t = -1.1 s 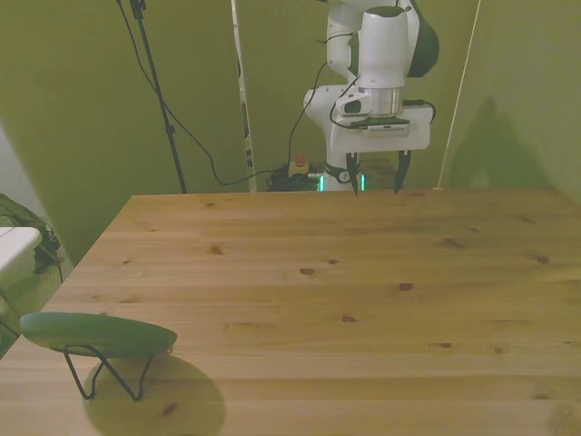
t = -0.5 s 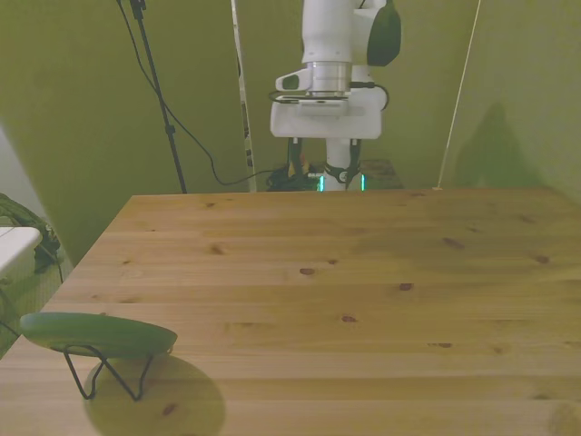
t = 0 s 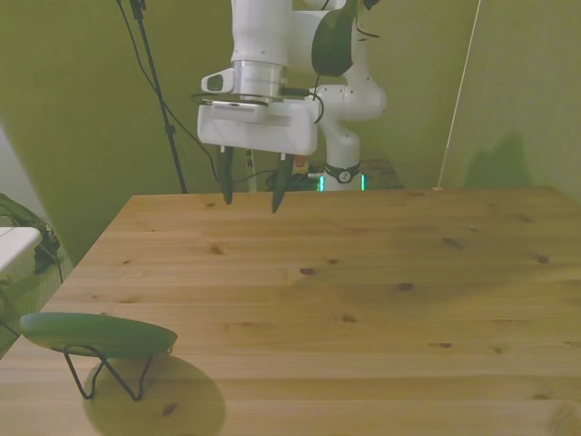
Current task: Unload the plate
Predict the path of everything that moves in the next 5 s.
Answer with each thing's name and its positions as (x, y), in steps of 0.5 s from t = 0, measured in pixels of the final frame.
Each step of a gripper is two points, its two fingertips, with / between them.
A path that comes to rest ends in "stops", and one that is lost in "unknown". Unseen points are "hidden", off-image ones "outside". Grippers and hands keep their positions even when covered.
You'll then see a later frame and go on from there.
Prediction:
green plate: (98, 334) (98, 334) (98, 334) (98, 334) (98, 334) (98, 334) (99, 336) (92, 341) (84, 344) (128, 314) (223, 263)
black wire plate stand: (109, 369) (109, 369) (109, 369) (109, 369) (109, 369) (109, 369) (108, 370) (106, 374) (103, 379) stops
gripper: (220, 203)/(261, 212) (179, 217)/(220, 230) (162, 249)/(202, 263) (124, 288)/(163, 309) (108, 319)/(146, 344) (117, 328)/(157, 352) (131, 335)/(163, 353) (140, 339)/(151, 345) (143, 334)/(143, 334) (181, 285)/(181, 285) (296, 228)/(296, 228)

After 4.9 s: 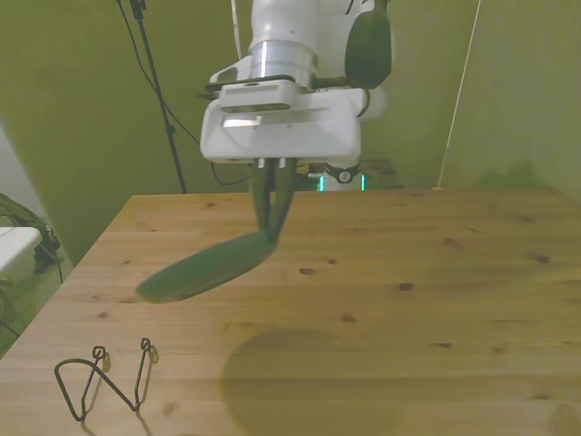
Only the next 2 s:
green plate: (207, 267) (271, 251) (269, 258) (268, 261) (267, 262)
gripper: (275, 235)/(275, 235) (324, 225)/(324, 225) (314, 253)/(314, 253) (314, 260)/(314, 260) (311, 259)/(311, 259)

